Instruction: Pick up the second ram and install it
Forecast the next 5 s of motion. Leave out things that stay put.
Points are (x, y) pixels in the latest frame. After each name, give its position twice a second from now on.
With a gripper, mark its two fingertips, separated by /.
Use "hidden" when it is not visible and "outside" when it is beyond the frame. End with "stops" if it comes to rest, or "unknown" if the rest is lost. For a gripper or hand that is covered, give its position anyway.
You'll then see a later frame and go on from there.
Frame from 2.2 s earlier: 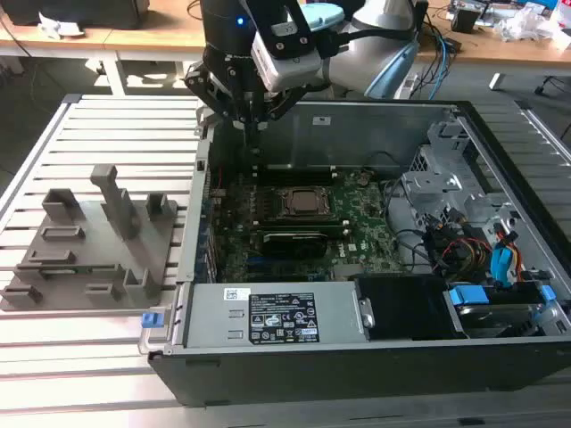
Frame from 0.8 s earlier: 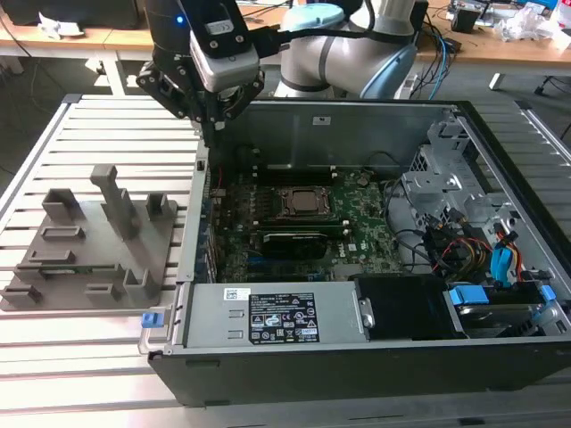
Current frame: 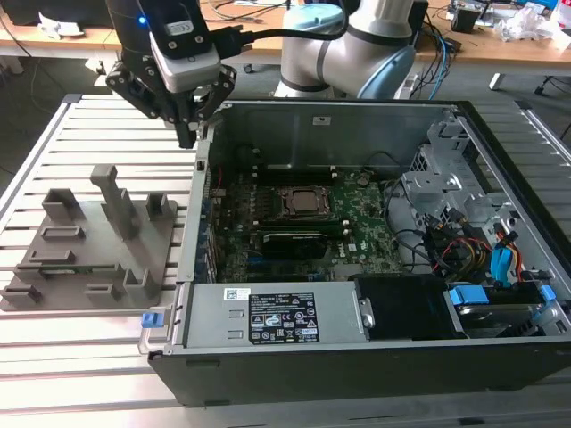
gripper: (188, 159)/(187, 159) (176, 159)/(175, 159) (165, 159)/(164, 159) (156, 160)/(155, 160) (136, 160)/(135, 160) (120, 161)/(119, 161) (103, 161)/(102, 161) (87, 162)/(86, 162) (65, 162)/(65, 162) (44, 169)/(44, 168) (38, 173)/(37, 173)

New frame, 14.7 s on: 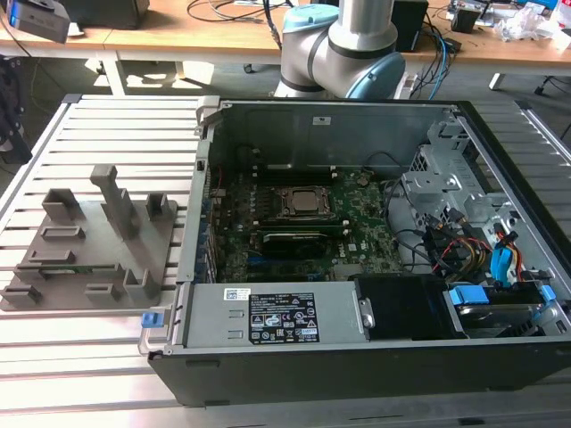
gripper: (25, 179)/(24, 180) (24, 179)/(24, 180) (25, 179)/(24, 180) (26, 175)/(22, 184) (27, 175)/(22, 184) (27, 178)/(22, 187) (26, 190)/(21, 199) (29, 195)/(25, 204) (32, 199)/(27, 208) (34, 202)/(29, 211) (36, 204)/(31, 213)

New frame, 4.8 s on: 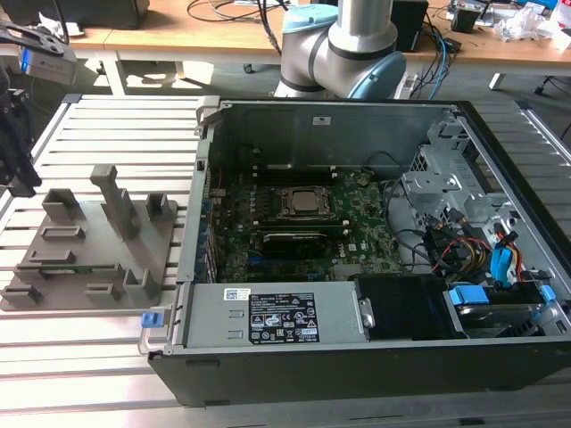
gripper: (35, 203)/(30, 212) (37, 206)/(33, 215) (39, 209)/(35, 218) (41, 212)/(37, 221) (43, 215)/(39, 224) (45, 217)/(41, 226) (47, 220)/(43, 229) (49, 222)/(44, 231) (51, 225)/(47, 234) (53, 228)/(49, 236) (55, 230)/(51, 239)

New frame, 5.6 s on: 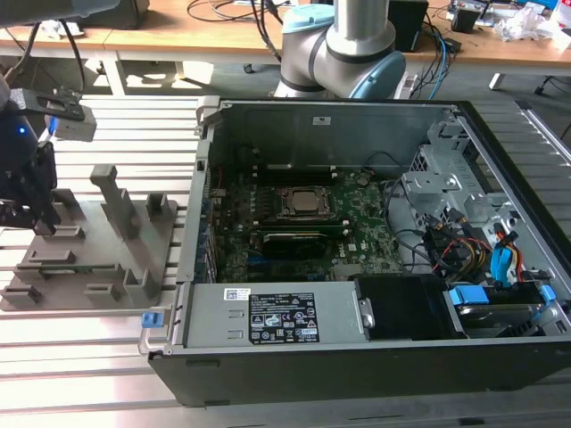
gripper: (55, 238)/(51, 247) (55, 243)/(51, 252) (57, 246)/(54, 255) (60, 250)/(56, 259) (63, 254)/(60, 263) (66, 258)/(62, 267) (67, 260)/(64, 269) (69, 263)/(66, 272) (71, 268)/(68, 276) (70, 273)/(67, 282) (70, 276)/(67, 285)

